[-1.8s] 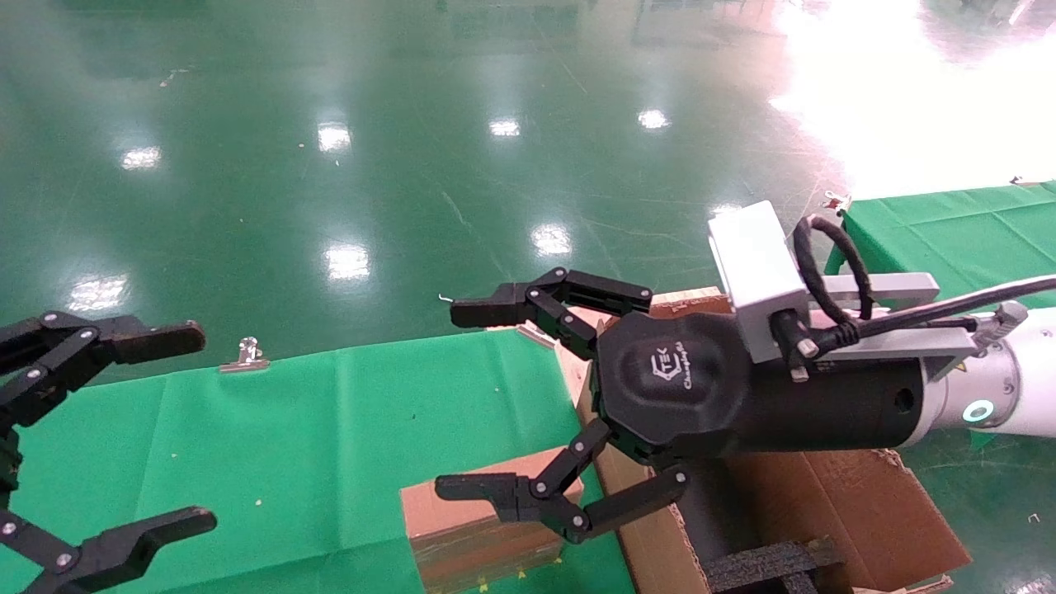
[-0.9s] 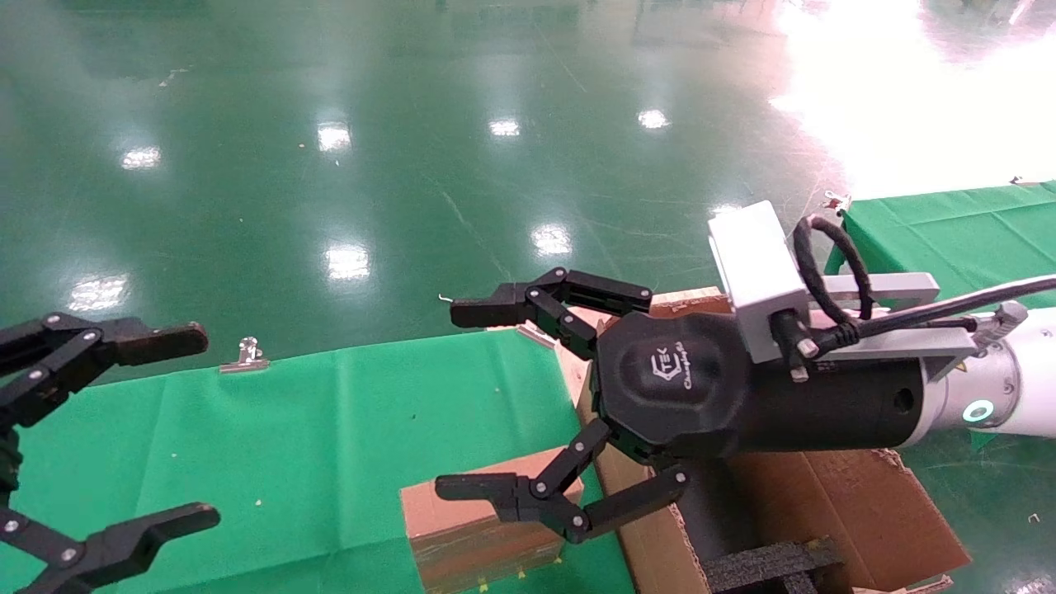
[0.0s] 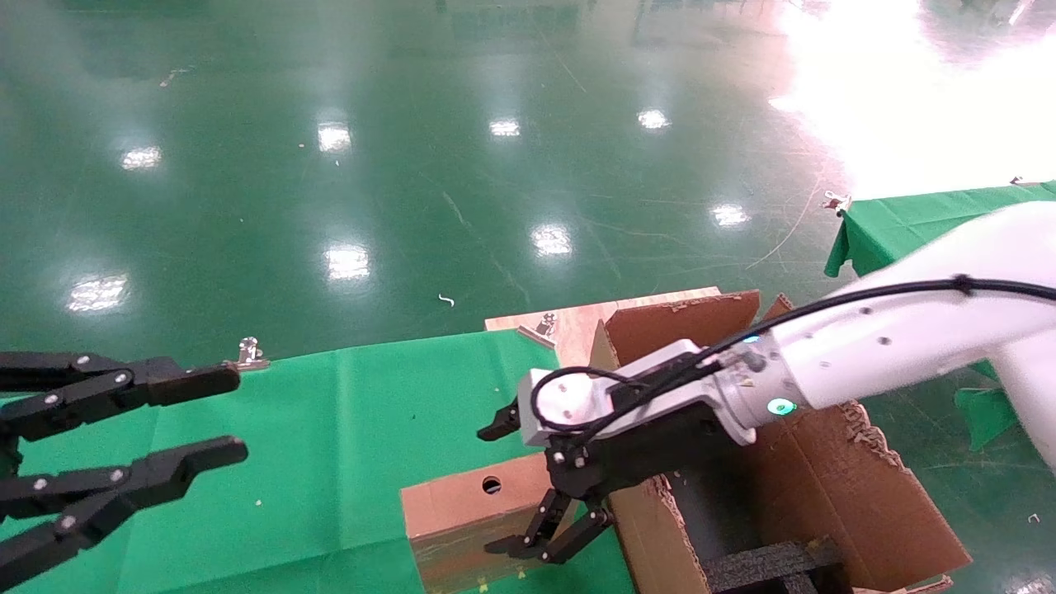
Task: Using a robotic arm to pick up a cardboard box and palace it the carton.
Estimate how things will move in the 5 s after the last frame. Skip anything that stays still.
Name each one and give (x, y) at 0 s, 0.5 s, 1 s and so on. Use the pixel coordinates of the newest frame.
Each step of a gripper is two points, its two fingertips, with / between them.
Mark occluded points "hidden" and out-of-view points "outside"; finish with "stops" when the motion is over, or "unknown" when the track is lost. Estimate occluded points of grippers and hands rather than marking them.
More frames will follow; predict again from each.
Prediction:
small brown cardboard box: (492, 521) (492, 521) (492, 521) (492, 522) (493, 523) (490, 470) (521, 284) (615, 279) (733, 326) (815, 362) (836, 386)
robot's left gripper: (114, 480)/(109, 399) (121, 449)/(119, 423) (121, 452)/(119, 420) (113, 482)/(107, 397) (91, 522)/(84, 374) (79, 538)/(73, 367) stops
robot's right gripper: (487, 548)/(477, 457) (505, 552)/(483, 471) (511, 539)/(483, 464) (506, 536)/(483, 473) (497, 527)/(484, 492) (497, 447)/(489, 422) (524, 300)/(516, 272) (632, 269)/(626, 243) (790, 289)/(788, 264) (826, 338)/(829, 319) (841, 363)/(852, 351)

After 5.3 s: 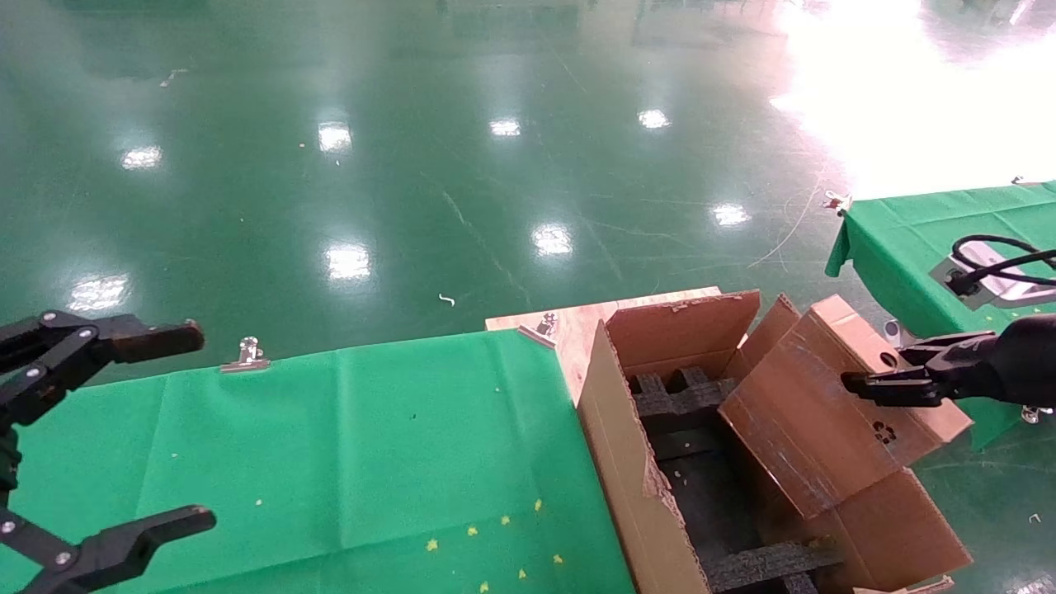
small brown cardboard box: (842, 406) (834, 407) (826, 407) (825, 408) (818, 425) (804, 450) (791, 468) (784, 477) (783, 478) (780, 475) (773, 477)
robot's right gripper: (848, 376)/(861, 366) (843, 370)/(856, 361) (829, 378)/(845, 372) (833, 379)/(851, 373) (824, 397)/(841, 392) (807, 428)/(823, 422) (787, 454)/(801, 449) (777, 467)/(789, 463) (776, 469)/(789, 464) (771, 472)/(798, 462) (763, 467)/(807, 451)

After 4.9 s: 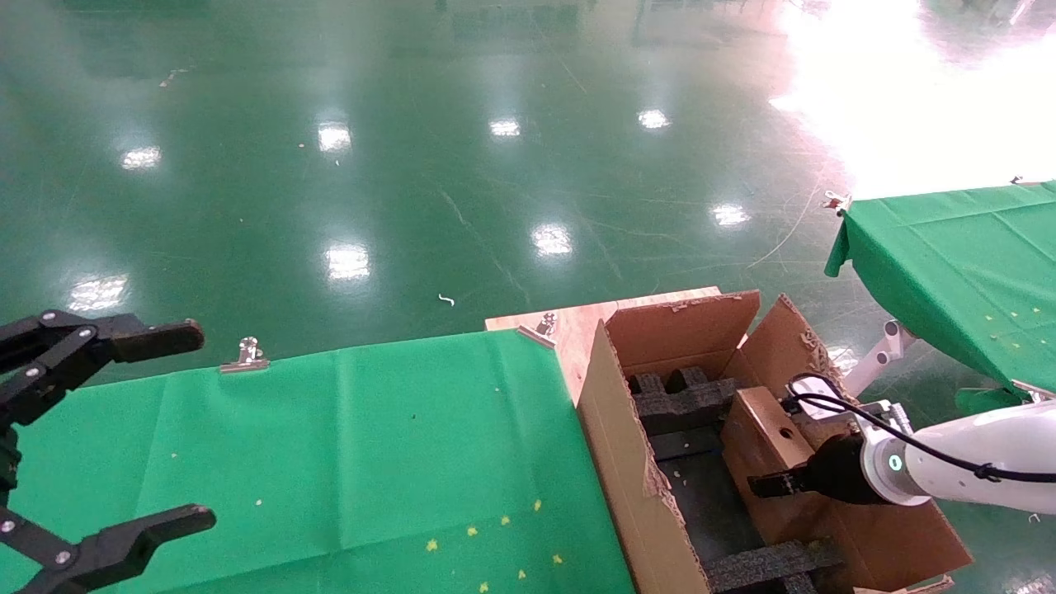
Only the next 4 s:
small brown cardboard box: (776, 472) (761, 498) stops
robot's right gripper: (764, 471)/(806, 455) (756, 437)/(806, 420) (664, 339)/(715, 327) (609, 326)/(658, 315) (556, 349)/(602, 324) (487, 384)/(526, 336) (439, 423)/(466, 342) (435, 466)/(445, 338) (447, 481)/(451, 336)

